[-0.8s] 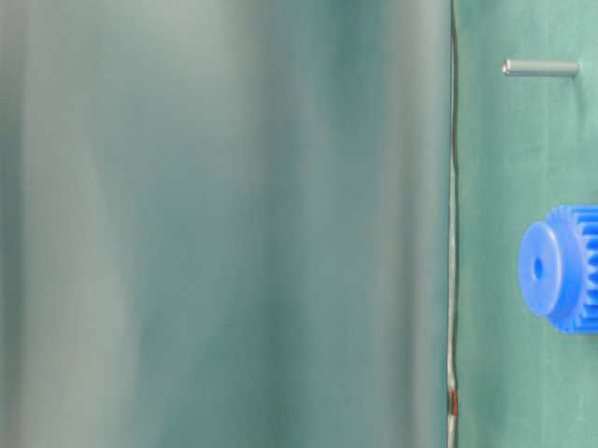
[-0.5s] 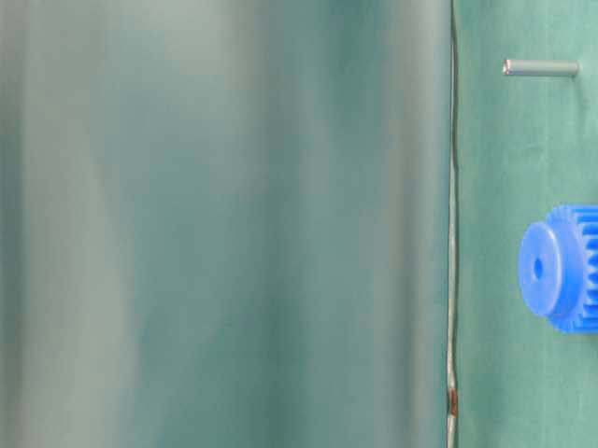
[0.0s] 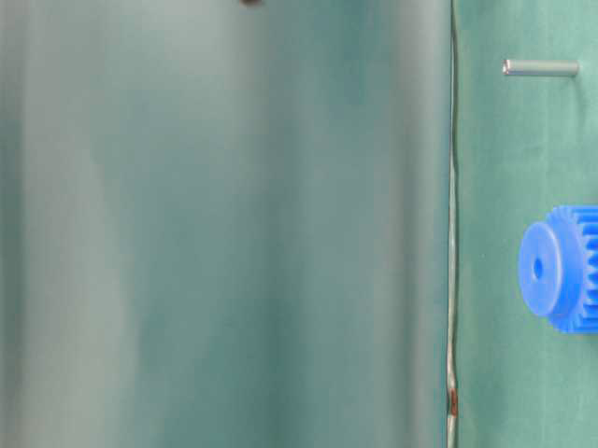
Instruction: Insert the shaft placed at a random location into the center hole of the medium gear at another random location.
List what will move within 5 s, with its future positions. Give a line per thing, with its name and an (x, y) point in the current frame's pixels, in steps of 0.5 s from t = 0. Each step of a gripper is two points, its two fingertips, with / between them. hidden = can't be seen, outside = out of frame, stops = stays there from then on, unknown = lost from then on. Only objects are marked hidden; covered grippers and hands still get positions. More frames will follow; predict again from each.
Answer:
metal shaft: (541, 68) (541, 68) (540, 68) (539, 67) (537, 66) (463, 70) (446, 117) (447, 176) (448, 236) (468, 260) (498, 270)
black robot gripper: (249, 3)/(256, 1) (412, 64)/(429, 67) (446, 71)/(459, 72) (480, 79)/(489, 76) (513, 86)/(519, 81) (439, 89)/(444, 83) (422, 136)/(426, 130) (422, 197)/(426, 191) (422, 258)/(425, 251) (442, 283)/(444, 275) (472, 294)/(473, 286)

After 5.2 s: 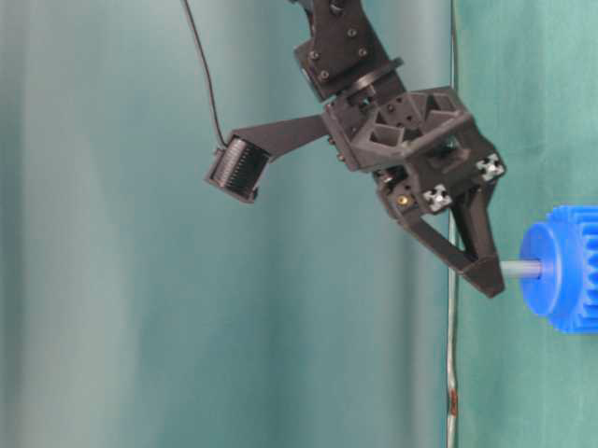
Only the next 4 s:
metal shaft: (520, 270) (556, 268) (560, 269) stops
black robot gripper: (493, 294)/(495, 286) (529, 290)/(530, 282) (531, 293)/(533, 285) (527, 297)/(529, 281) (475, 293)/(478, 276) (389, 245)/(394, 236) (357, 147)/(364, 140) (341, 78)/(354, 68) (338, 71)/(352, 59)

